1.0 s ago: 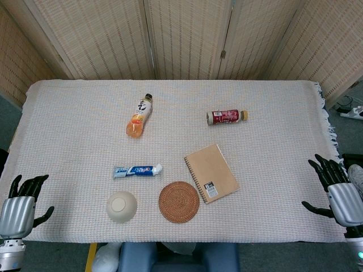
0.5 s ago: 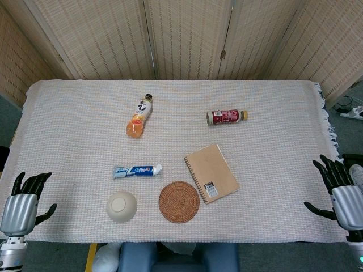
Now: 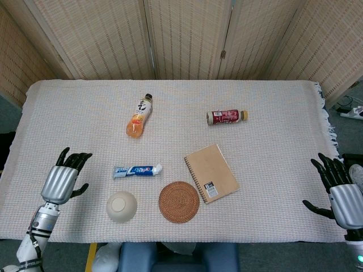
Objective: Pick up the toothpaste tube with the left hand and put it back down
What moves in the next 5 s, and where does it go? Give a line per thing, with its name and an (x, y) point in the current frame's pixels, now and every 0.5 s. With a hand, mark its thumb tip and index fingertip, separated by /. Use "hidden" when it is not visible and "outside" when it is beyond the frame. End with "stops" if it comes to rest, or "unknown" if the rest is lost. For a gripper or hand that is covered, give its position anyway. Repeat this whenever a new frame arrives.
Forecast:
blue and white toothpaste tube: (137, 171) (137, 171) (137, 171) (137, 170) (137, 170) (138, 170) (141, 169) (152, 173) (159, 176) stops
left robot hand: (87, 184)/(92, 154) (117, 183)/(126, 156) (125, 178)/(132, 151) (130, 178)/(138, 156) (131, 175)/(137, 159) (132, 173)/(134, 160) (135, 172)/(136, 162) (145, 176)/(148, 167) (151, 179)/(154, 170) (155, 181)/(158, 171) (154, 181)/(157, 171)
right robot hand: (303, 201)/(311, 159) (305, 200)/(313, 159) (306, 200)/(314, 159) (305, 199)/(314, 158) (306, 200)/(315, 159) (306, 200)/(314, 159) (295, 200)/(299, 158) (256, 194)/(246, 162) (219, 193)/(204, 171) (201, 192)/(186, 176) (200, 191)/(186, 175)

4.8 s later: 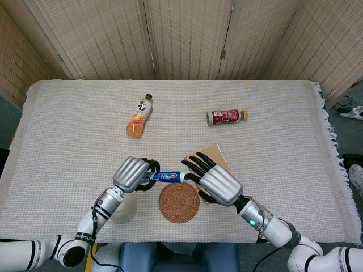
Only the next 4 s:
blue and white toothpaste tube: (163, 177) (161, 176) (163, 177) (167, 178) (169, 179) (168, 177) (157, 172) (143, 168) (135, 166)
left robot hand: (155, 181)/(158, 171) (153, 180)/(156, 171) (156, 181)/(158, 172) (161, 183)/(163, 173) (163, 183)/(165, 173) (161, 182)/(165, 171) (150, 177)/(153, 168) (136, 173)/(139, 163) (125, 171)/(130, 155)
right robot hand: (199, 192)/(185, 177) (201, 190)/(187, 174) (194, 198)/(180, 169) (179, 210)/(167, 162) (170, 209)/(160, 159) (166, 208)/(157, 156) (187, 201)/(180, 148) (208, 196)/(204, 145) (229, 192)/(226, 145)

